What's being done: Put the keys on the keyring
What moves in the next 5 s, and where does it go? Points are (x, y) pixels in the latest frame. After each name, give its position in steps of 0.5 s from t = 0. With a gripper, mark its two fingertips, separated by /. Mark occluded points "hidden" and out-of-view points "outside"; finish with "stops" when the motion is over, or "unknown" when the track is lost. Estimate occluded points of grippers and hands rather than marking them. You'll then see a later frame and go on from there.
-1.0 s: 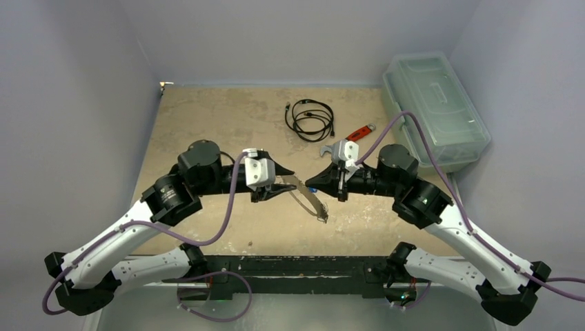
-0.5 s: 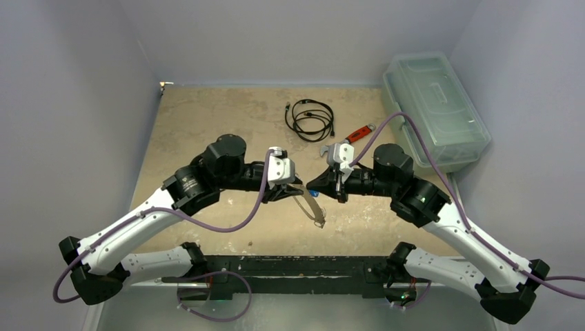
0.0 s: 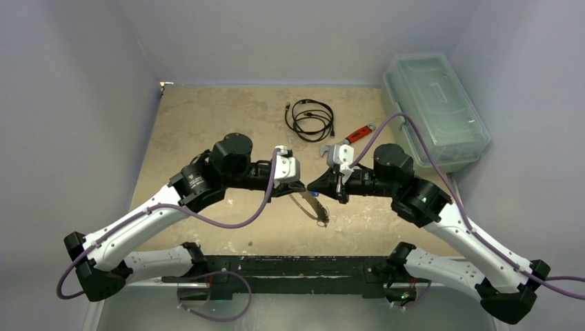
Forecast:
large metal keyring: (309, 202) (310, 200) (305, 200) (302, 199) (300, 198) (300, 199) (300, 198) (300, 197) (298, 193) (301, 197) (288, 195)
blue-headed key: (314, 193) (311, 189) (309, 190) (307, 190) (305, 189) (307, 190) (310, 190) (311, 190) (305, 189) (306, 184) (298, 180)
robot's left gripper: (306, 188)/(306, 189) (304, 188)/(304, 189) (299, 190)/(299, 191) (300, 188)/(300, 190) (300, 187)/(300, 188) (300, 187)/(300, 188) (302, 186)/(302, 187) (300, 186)/(300, 187) (300, 186)/(300, 187) (288, 157)/(298, 189) (248, 138)/(275, 161)
robot's right gripper: (307, 186)/(307, 186) (308, 189)/(311, 172) (310, 188)/(313, 175) (304, 199)/(306, 182) (301, 192)/(302, 190) (308, 189)/(308, 188) (308, 188)/(308, 187) (309, 192)/(309, 191) (302, 191)/(302, 190) (306, 187)/(306, 186) (299, 185)/(299, 184)

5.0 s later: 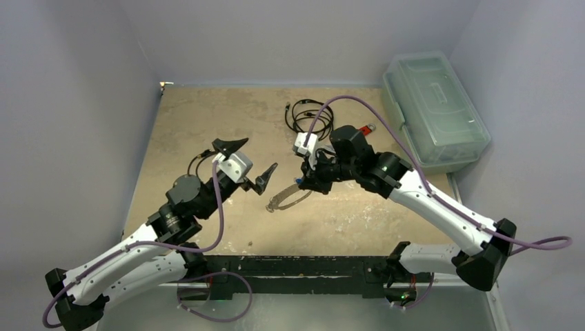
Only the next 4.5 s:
large metal keyring: (289, 197) (275, 179) (250, 146) (272, 171) (276, 176) stops
blue-headed key: (300, 181) (273, 167) (251, 134) hidden hidden (276, 203) stops
robot's left gripper: (250, 138)/(277, 162) (237, 136)/(268, 154) (229, 136)/(261, 152) (228, 136)/(260, 151) (230, 136)/(262, 152) (230, 136)/(262, 152) (230, 136)/(262, 152) (230, 136)/(262, 151) (235, 137)/(266, 152) (238, 137)/(268, 153)
robot's right gripper: (300, 185)/(300, 184) (275, 172)/(275, 171) (252, 138)/(252, 138) (277, 187)/(277, 187) (278, 202)/(279, 202) (285, 214)/(289, 211) (277, 197)/(290, 183) (290, 158)/(310, 138) (350, 148)/(374, 142) (359, 150)/(381, 148)

